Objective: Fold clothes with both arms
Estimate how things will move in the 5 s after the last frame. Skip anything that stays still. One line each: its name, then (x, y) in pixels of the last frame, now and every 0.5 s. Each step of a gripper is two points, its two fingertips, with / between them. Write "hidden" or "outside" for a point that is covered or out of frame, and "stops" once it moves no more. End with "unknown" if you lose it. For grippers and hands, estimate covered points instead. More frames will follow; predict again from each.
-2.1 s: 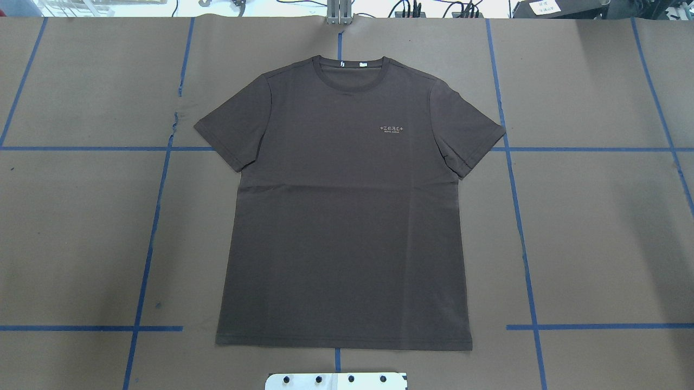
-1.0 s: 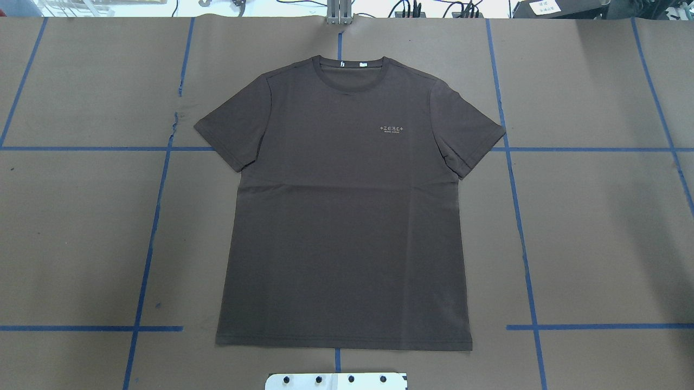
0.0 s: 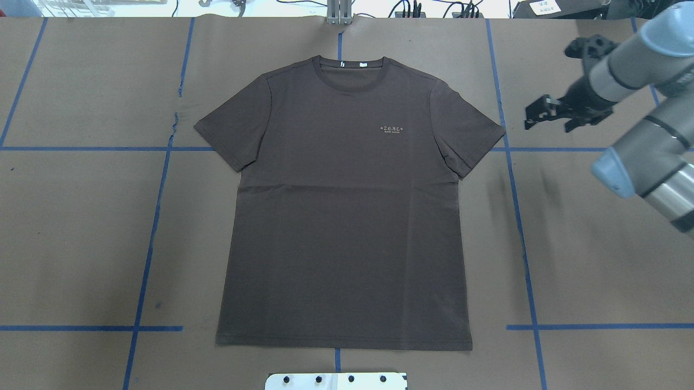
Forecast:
robot's left gripper: outside outside outside outside outside outside outside outside outside (89, 117)/(128, 110) (167, 120)/(202, 111)
robot's right gripper: (529, 127)/(566, 129) (487, 113)/(522, 121) (481, 124)/(513, 132) (487, 128)/(508, 134) (490, 128)/(492, 129) (459, 121)/(460, 122) (412, 118)/(412, 118) (402, 109)/(411, 113) (393, 97)/(427, 113) (438, 119)/(473, 136) (445, 123)/(480, 140)

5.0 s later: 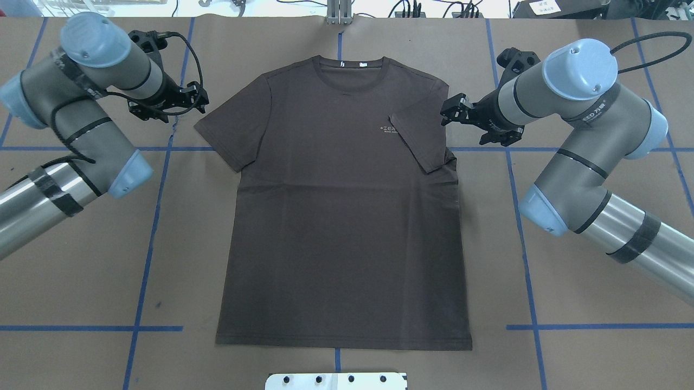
robot's left gripper: (168, 120)/(202, 111) (178, 123)/(208, 116) (187, 128)/(214, 122) (198, 126)/(206, 125) (220, 114)/(221, 114) (254, 100)/(255, 100) (268, 106)/(270, 105) (260, 124)/(285, 115) (251, 165)/(281, 154) (252, 179)/(281, 167) (254, 185)/(283, 172)
robot's right gripper: (445, 123)/(480, 140) (444, 124)/(480, 141) (442, 123)/(477, 140) (440, 123)/(475, 140) (437, 125)/(473, 142) (434, 129)/(469, 146) (432, 129)/(468, 146) (425, 137)/(460, 153) (411, 198)/(445, 217) (412, 274)/(445, 290) (442, 312)/(467, 327)

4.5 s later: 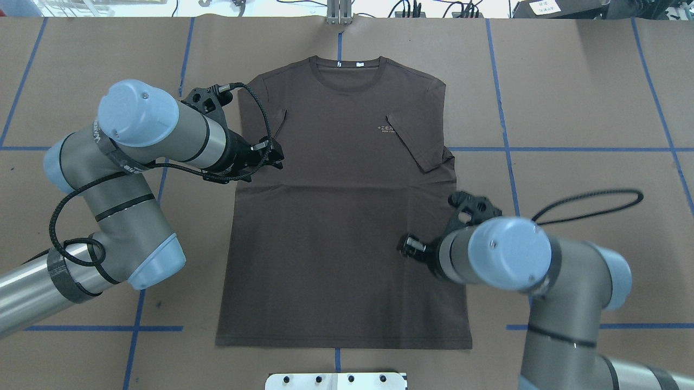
robot's left gripper: (252, 179)/(281, 167) (254, 185)/(283, 172) (255, 186)/(284, 173) (256, 185)/(285, 172) (256, 186)/(286, 172) (255, 251)/(285, 234) (250, 298)/(280, 281) stops
robot's right gripper: (411, 270)/(444, 286) (441, 309)/(467, 325) (453, 330)/(477, 347) (456, 332)/(477, 347) (466, 339)/(466, 339) (462, 338)/(462, 338) (466, 338)/(467, 339) (461, 332)/(482, 348) (460, 333)/(482, 350) (460, 341)/(480, 355) (468, 348)/(473, 352)

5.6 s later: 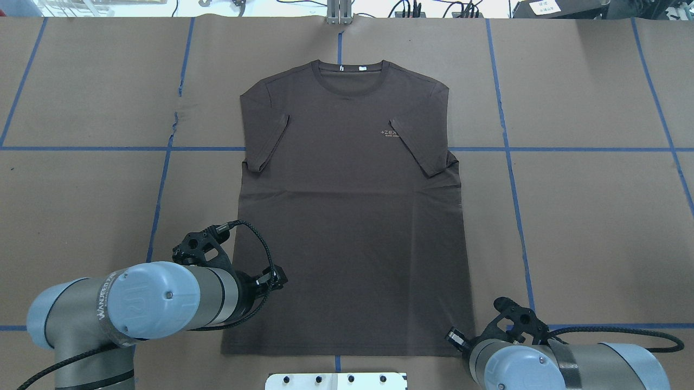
dark brown T-shirt: (349, 212) (349, 212) (349, 212) (349, 212) (349, 212) (349, 212) (347, 220) (344, 224) (344, 200) (345, 170) (343, 157)
robot's left gripper: (247, 302)/(278, 284) (226, 324)/(257, 309) (209, 343)/(240, 328) (212, 355)/(240, 342) (226, 351)/(229, 350) (229, 350)/(230, 350) (222, 359)/(223, 358) (221, 359)/(222, 358) (224, 276)/(225, 275) (226, 182)/(227, 182) (230, 130)/(231, 130)
robot's right gripper: (470, 350)/(471, 351) (470, 348)/(471, 349) (470, 348)/(471, 349) (470, 348)/(471, 349) (470, 348)/(472, 349) (469, 348)/(470, 348) (472, 349)/(473, 350) (478, 331)/(479, 332) (467, 259)/(468, 260) (462, 180)/(463, 181) (452, 132)/(453, 132)

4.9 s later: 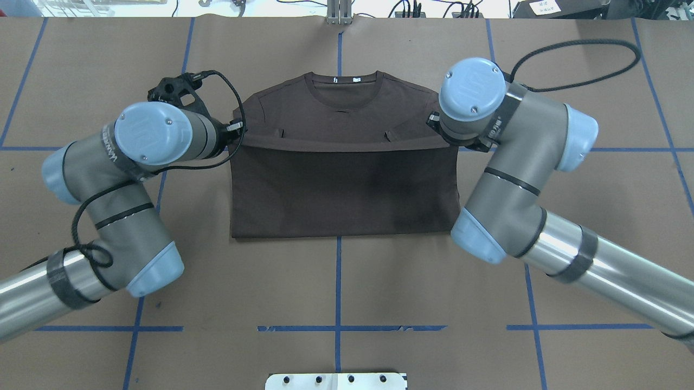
dark brown T-shirt: (343, 159) (343, 151) (342, 147) (341, 144) (340, 144) (340, 144) (340, 144) (340, 144) (340, 144) (340, 144) (347, 152)
robot's left gripper: (228, 139)/(229, 139) (235, 109)/(236, 109) (234, 97)/(235, 96) (234, 96)/(235, 96) (233, 97)/(235, 96) (236, 94)/(242, 91) stops
robot's right gripper: (455, 140)/(456, 141) (444, 110)/(445, 111) (441, 99)/(442, 100) (438, 96)/(439, 97) (430, 92)/(439, 96) (436, 111)/(453, 120) (446, 161)/(467, 174) (440, 185)/(461, 198) (439, 192)/(460, 205) (442, 195)/(459, 206) (449, 201)/(449, 201)

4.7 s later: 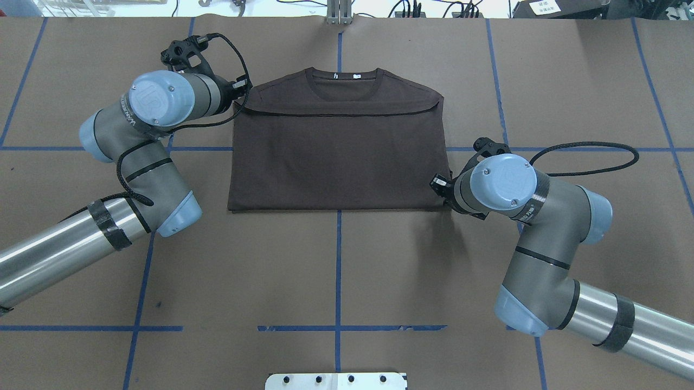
dark brown T-shirt: (340, 144) (353, 160) (369, 186) (392, 247) (399, 285) stops
robot's left gripper: (235, 95)/(241, 92) (235, 95)/(241, 92) (239, 96)/(245, 93) (248, 102)/(254, 99) (249, 124)/(254, 121) (246, 183)/(254, 178) (252, 253)/(273, 239) (256, 267)/(278, 254) (256, 267)/(276, 255) (255, 267)/(273, 256) (256, 266)/(270, 258)
robot's right gripper: (447, 199)/(453, 203) (452, 206)/(452, 207) (465, 277)/(466, 278) (462, 389)/outside outside (454, 383)/outside (452, 311)/(497, 340) (454, 286)/(496, 316) (454, 285)/(496, 314) (450, 284)/(491, 313) (449, 284)/(490, 313)

